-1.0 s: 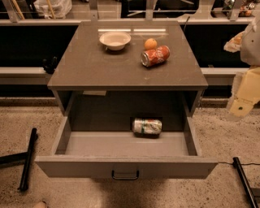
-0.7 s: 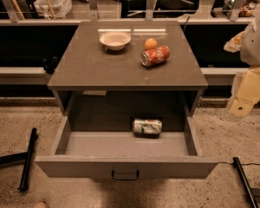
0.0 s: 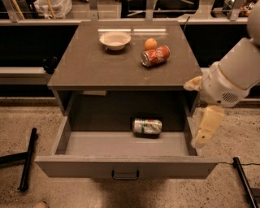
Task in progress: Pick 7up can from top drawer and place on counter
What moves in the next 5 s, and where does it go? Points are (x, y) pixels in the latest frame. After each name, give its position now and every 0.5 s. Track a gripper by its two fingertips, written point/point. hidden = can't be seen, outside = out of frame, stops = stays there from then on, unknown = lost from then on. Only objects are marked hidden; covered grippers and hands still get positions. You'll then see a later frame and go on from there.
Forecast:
robot gripper with yellow fingers: (195, 146)/(184, 87) (185, 152)/(175, 96) (175, 159)/(167, 106) (173, 153)/(166, 103) (171, 147)/(166, 101) (164, 144)/(160, 99) (158, 143)/(154, 100) (152, 142)/(149, 107) (146, 141)/(144, 115) (147, 139)/(145, 116) (148, 136)/(147, 117)

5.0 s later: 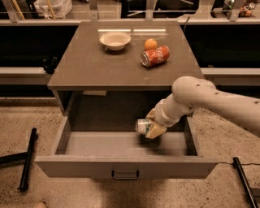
silver and green 7up can: (151, 127) (159, 121) (165, 117) (168, 103) (171, 79) (173, 62) stops
robot gripper with yellow fingers: (148, 136)/(147, 117) (157, 132)/(154, 110) (163, 129)/(160, 106) (165, 115)/(163, 91) (168, 91)/(167, 67) (169, 74)/(170, 51) (168, 72)/(169, 51) stops

